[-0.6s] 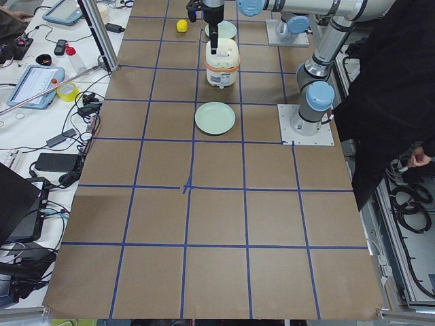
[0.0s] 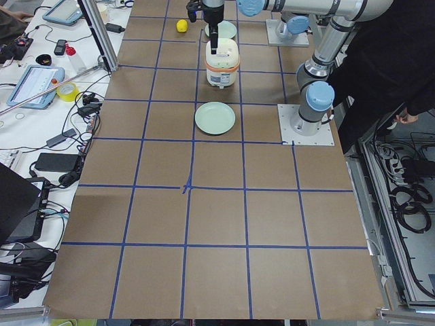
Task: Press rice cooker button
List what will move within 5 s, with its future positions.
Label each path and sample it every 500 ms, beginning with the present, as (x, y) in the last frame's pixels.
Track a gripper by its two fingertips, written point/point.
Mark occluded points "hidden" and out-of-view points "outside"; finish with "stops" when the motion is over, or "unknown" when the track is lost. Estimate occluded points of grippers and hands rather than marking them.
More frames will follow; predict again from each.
right black gripper: outside outside outside outside outside outside outside (219, 29)/(219, 27) (220, 33)/(220, 32) stops

